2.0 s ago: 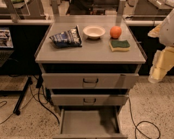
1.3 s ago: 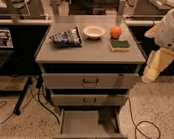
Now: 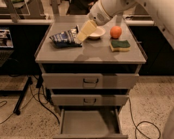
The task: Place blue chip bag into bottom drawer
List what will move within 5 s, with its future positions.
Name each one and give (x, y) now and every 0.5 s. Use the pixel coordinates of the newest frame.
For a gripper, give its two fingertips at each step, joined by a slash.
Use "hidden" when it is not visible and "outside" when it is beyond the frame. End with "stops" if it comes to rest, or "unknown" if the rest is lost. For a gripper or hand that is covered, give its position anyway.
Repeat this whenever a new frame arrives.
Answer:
blue chip bag: (68, 38) (68, 38) (68, 38) (68, 38) (68, 38) (68, 38) (68, 38) (66, 39) (64, 39) (63, 39) (65, 40)
robot gripper: (77, 42)/(79, 41) (72, 38)/(74, 38) (71, 40)/(73, 39) (71, 47)/(73, 45) (69, 50)/(71, 47) (67, 47)/(69, 45) (65, 45)/(67, 43) (65, 43)/(67, 42) (67, 41)/(68, 40) (69, 39)/(69, 38) (71, 36)/(70, 34)

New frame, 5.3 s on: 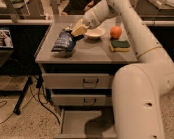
blue chip bag: (67, 41) (79, 45) (91, 53) (91, 62) (92, 72) (91, 73) (91, 76) (94, 81) (97, 86) (97, 88) (99, 93)
robot gripper: (72, 34)/(71, 32) (84, 37)/(84, 35) (97, 43)/(96, 40) (99, 54)/(99, 51) (102, 65)/(101, 62) (100, 66)/(100, 63) (101, 70)/(101, 67) (103, 77)/(103, 74) (106, 83)/(106, 81) (105, 85)/(105, 83) (107, 92)/(107, 90)

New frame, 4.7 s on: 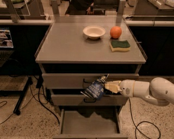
blue chip bag: (97, 89) (100, 96) (104, 102) (108, 108) (110, 110) (108, 112) (103, 114) (102, 116) (103, 118) (103, 119) (104, 119)
robot gripper: (105, 86)/(105, 84) (108, 94)/(108, 93) (111, 102)/(112, 100) (115, 108)/(116, 106) (117, 110)/(117, 109) (114, 111)/(115, 110) (109, 113)/(110, 112) (107, 115)/(108, 113) (107, 116)/(107, 114) (105, 115)/(106, 115) (104, 115)/(106, 115)

